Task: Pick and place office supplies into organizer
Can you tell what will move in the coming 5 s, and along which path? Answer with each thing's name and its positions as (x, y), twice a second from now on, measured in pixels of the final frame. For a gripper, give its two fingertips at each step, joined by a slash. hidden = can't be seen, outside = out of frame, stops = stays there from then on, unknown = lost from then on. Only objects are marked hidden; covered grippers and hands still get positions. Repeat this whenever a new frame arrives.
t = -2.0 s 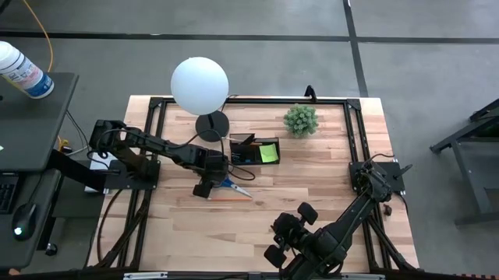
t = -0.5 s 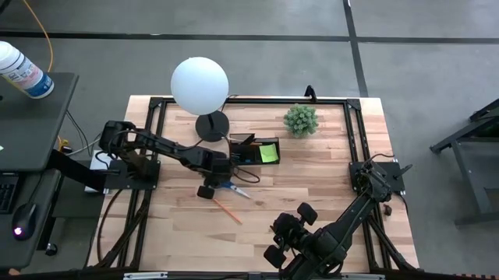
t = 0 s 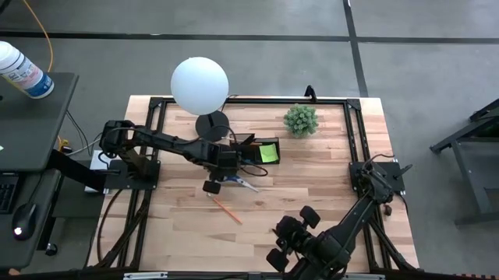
blue-handled scissors: (238, 180) (235, 176) (236, 159) (233, 154) (232, 146) (233, 137) (232, 133) (231, 133) (230, 132) (229, 130) (228, 128)
robot's left gripper: (223, 173)/(222, 175) (221, 167)/(221, 169) (218, 150)/(217, 152) (215, 138)/(214, 140) (224, 129)/(222, 130) (225, 110)/(223, 111) (229, 114)/(227, 115) (224, 113)/(223, 115) (221, 116)/(219, 118) (223, 115)/(217, 120) (224, 108)/(219, 114)

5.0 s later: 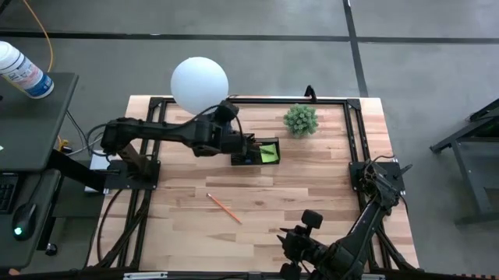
robot's left gripper: (224, 108)/(219, 114) (220, 154)/(218, 163) (210, 163)/(209, 172) (216, 194)/(212, 202) (213, 200)/(208, 206) (204, 197)/(200, 204) (204, 193)/(202, 196) stops
robot's right gripper: (278, 235)/(281, 229) (272, 223)/(274, 218) (269, 217)/(271, 212) (268, 215)/(271, 210) (266, 211)/(269, 206) (266, 211)/(269, 207) (266, 212)/(269, 208) (266, 211)/(269, 206) (265, 209)/(268, 204) stops

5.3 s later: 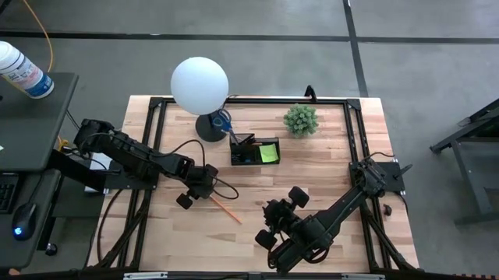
orange pencil: (225, 209) (225, 208) (228, 201) (230, 201) (238, 196) (240, 177) (246, 168) (252, 150) (255, 138) (255, 135) (255, 132)
robot's left gripper: (208, 194)/(205, 197) (208, 195)/(207, 196) (211, 192)/(210, 192) (213, 191)/(212, 191) (217, 187)/(217, 187) (220, 175)/(220, 175) (223, 173)/(223, 173) (234, 154)/(234, 154) (237, 145)/(237, 145) stops
robot's right gripper: (264, 207)/(267, 202) (264, 206)/(267, 202) (265, 210)/(269, 206) (269, 226)/(273, 222) (271, 235)/(275, 231) (271, 223)/(275, 220) (261, 204)/(266, 202) (259, 198)/(263, 196) (258, 177)/(262, 175) (288, 154)/(294, 153) (298, 147)/(307, 144)

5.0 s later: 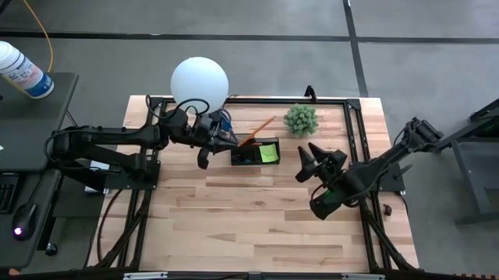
orange pencil: (255, 132) (255, 127) (257, 126) (257, 127) (257, 127) (256, 127) (256, 126) (256, 125) (255, 122) (253, 121) (245, 127)
robot's left gripper: (238, 145)/(238, 145) (239, 141)/(239, 141) (239, 141)/(239, 141) (239, 142)/(239, 142) (239, 142)/(239, 142) (239, 142)/(239, 142) (239, 141)/(239, 141) (239, 142)/(239, 142) (239, 142)/(238, 145) (235, 155)/(234, 157) (234, 156)/(234, 158)
robot's right gripper: (298, 147)/(307, 144) (292, 150)/(299, 144) (275, 135)/(277, 127) (271, 122)/(271, 113) (271, 119)/(270, 111) (266, 120)/(264, 113) (266, 116)/(265, 114) (265, 115)/(265, 115) (266, 112)/(266, 112) (261, 109)/(261, 109) (249, 117)/(250, 116)

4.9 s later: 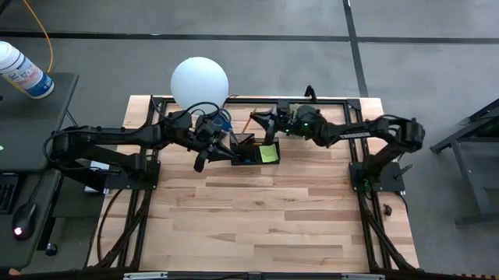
blue-handled scissors: (227, 128) (228, 130) (229, 131) (234, 132) (240, 133) stops
orange pencil: (246, 126) (239, 130) (235, 135) stops
robot's left gripper: (234, 156)/(234, 158) (234, 156)/(233, 158) (234, 156)/(234, 158) (234, 156)/(234, 157) (234, 155)/(234, 157) (235, 154)/(234, 155) (235, 150)/(235, 152) (221, 145)/(221, 145) (205, 138)/(205, 139) (196, 138)/(196, 138) (192, 140)/(192, 140)
robot's right gripper: (251, 115)/(251, 115) (245, 119)/(245, 119) (232, 130)/(232, 130) (234, 142)/(235, 140) (237, 139)/(238, 135) (255, 134)/(256, 129) (277, 142)/(278, 139) (281, 138)/(281, 137) (281, 135)/(281, 135) (281, 137)/(281, 137) (279, 140)/(279, 140)

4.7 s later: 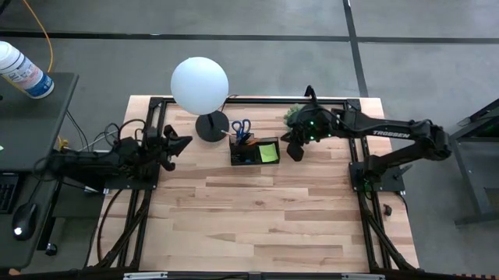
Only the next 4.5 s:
robot's left gripper: (193, 138)/(193, 138) (195, 144)/(195, 144) (199, 159)/(199, 159) (200, 164)/(200, 164) stops
robot's right gripper: (279, 139)/(279, 139) (279, 140)/(279, 140) (280, 141)/(280, 141) (281, 142)/(281, 142) (292, 142)/(292, 142) (297, 154)/(297, 154) (314, 150)/(314, 150) (323, 144)/(323, 144) (320, 144)/(320, 144) (314, 154)/(314, 154)

